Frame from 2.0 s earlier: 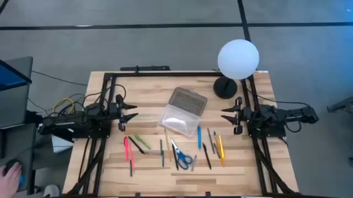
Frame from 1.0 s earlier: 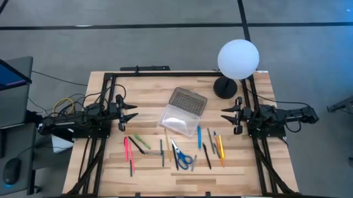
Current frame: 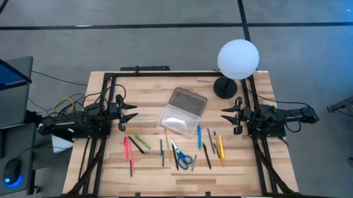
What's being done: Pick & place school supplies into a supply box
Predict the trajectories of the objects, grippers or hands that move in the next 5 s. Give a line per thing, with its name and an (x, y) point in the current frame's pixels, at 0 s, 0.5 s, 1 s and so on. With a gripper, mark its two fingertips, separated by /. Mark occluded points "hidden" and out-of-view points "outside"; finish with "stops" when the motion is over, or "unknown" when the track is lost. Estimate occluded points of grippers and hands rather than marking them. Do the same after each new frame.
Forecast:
robot's left gripper: (138, 107)/(139, 113) (138, 107)/(138, 113) (138, 107)/(138, 113) (139, 111)/(139, 117) (132, 110)/(130, 117) (126, 97)/(126, 106) (150, 110)/(148, 118) (147, 127)/(146, 133) (143, 136)/(142, 143) (144, 137)/(143, 143) (142, 139)/(141, 143)
robot's right gripper: (221, 116)/(221, 111) (221, 116)/(221, 111) (221, 116)/(221, 111) (221, 116)/(221, 111) (226, 105)/(226, 101) (240, 104)/(239, 98) (209, 113)/(209, 107) (196, 133)/(195, 128) (193, 152)/(192, 147) (192, 155)/(191, 150) (195, 159)/(193, 154)

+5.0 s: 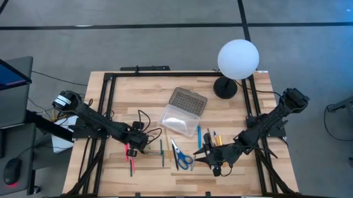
green pen: (142, 141) (142, 141) hidden hidden (164, 128) (176, 118) (177, 120) (175, 122) stops
robot's left gripper: (142, 139)/(141, 143) (141, 139)/(141, 142) (143, 139)/(143, 140) (149, 139)/(149, 139) (169, 122)/(169, 123) (176, 116)/(176, 117) (178, 111)/(177, 115) (175, 115)/(174, 121) (165, 120)/(164, 126) (166, 122)/(165, 127) (165, 123)/(165, 129)
robot's right gripper: (195, 159)/(193, 154) (193, 157)/(192, 152) (194, 157)/(192, 151) (194, 157)/(192, 151) (193, 155)/(192, 150) (194, 154)/(193, 149) (195, 149)/(195, 144) (206, 140)/(208, 137) (215, 147)/(218, 144) (221, 145)/(224, 143) (223, 147)/(226, 145)

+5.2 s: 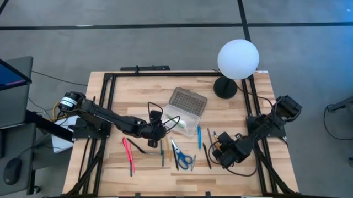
yellow marker: (221, 147) (221, 147) hidden hidden (183, 116) stops
robot's left gripper: (165, 125)/(165, 130) (163, 126)/(163, 132) (158, 130)/(157, 136) (153, 139)/(152, 144) (149, 139)/(149, 144) (148, 140)/(148, 146) (145, 145)/(145, 151) (139, 143)/(138, 148) (138, 144)/(137, 149) (139, 144)/(138, 145) (142, 134)/(142, 136)
robot's right gripper: (225, 147)/(226, 146) (228, 143)/(228, 143) (219, 134)/(219, 133) (190, 120)/(190, 120) (184, 115)/(184, 115) (181, 115)/(182, 113) (178, 122)/(179, 116) (183, 136)/(182, 130) (190, 147)/(190, 143) (202, 151)/(202, 146) (208, 154)/(209, 150)

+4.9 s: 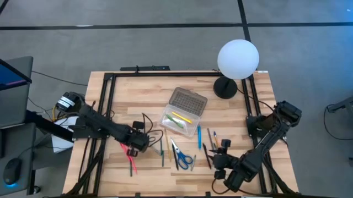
black pen: hidden hidden hidden hidden hidden hidden (148, 130) (147, 129) (146, 131) (148, 131) (161, 125)
robot's left gripper: (141, 137)/(141, 138) (146, 133)/(146, 135) (148, 134)/(147, 135) (151, 133)/(151, 133) (153, 132)/(153, 132) (150, 129)/(150, 131) (148, 129)/(148, 133) (147, 131)/(147, 131) (147, 133)/(147, 134) (151, 134)/(151, 135) (165, 123)/(165, 124)

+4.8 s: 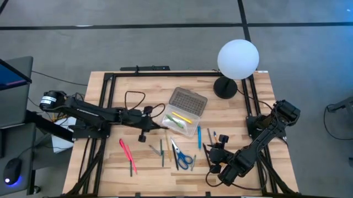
black pen: (156, 127) (171, 122) (178, 120) (178, 120) (178, 126) (178, 129) stops
robot's left gripper: (161, 127)/(160, 127) (174, 120)/(173, 121) (182, 120)/(182, 121) (181, 120)/(181, 121) (181, 118)/(180, 123) (176, 120)/(175, 124) (176, 123)/(175, 128) (178, 123)/(177, 128) (175, 127)/(174, 132) (171, 129)/(170, 134) (169, 129)/(169, 134)
robot's right gripper: (206, 150)/(207, 145) (206, 150)/(207, 146) (206, 150)/(207, 146) (206, 150)/(207, 146) (206, 150)/(207, 146) (212, 144)/(215, 141) (215, 139)/(219, 137) (215, 142)/(219, 140) (218, 142)/(219, 141) (219, 141)/(219, 141) (219, 139)/(219, 139)

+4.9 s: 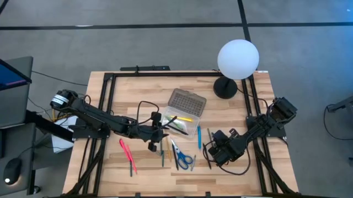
orange pencil with blue eraser: (220, 148) (220, 148) (220, 148) (220, 148) (220, 148) (220, 147) (216, 142) (201, 130) (189, 119) (184, 115) (183, 116)
robot's left gripper: (170, 129)/(169, 134) (169, 129)/(168, 134) (169, 129)/(168, 134) (169, 129)/(168, 134) (169, 129)/(168, 134) (169, 129)/(168, 134) (168, 129)/(167, 134) (159, 133)/(159, 138) (144, 136)/(145, 141) stops
robot's right gripper: (219, 139)/(219, 139) (218, 138)/(218, 138) (218, 138)/(218, 138) (218, 139)/(218, 138) (218, 139)/(218, 138) (218, 138)/(219, 138) (215, 134)/(215, 134) (195, 123)/(195, 123) (178, 112)/(178, 112) (174, 111)/(174, 111) (172, 114)/(172, 114)

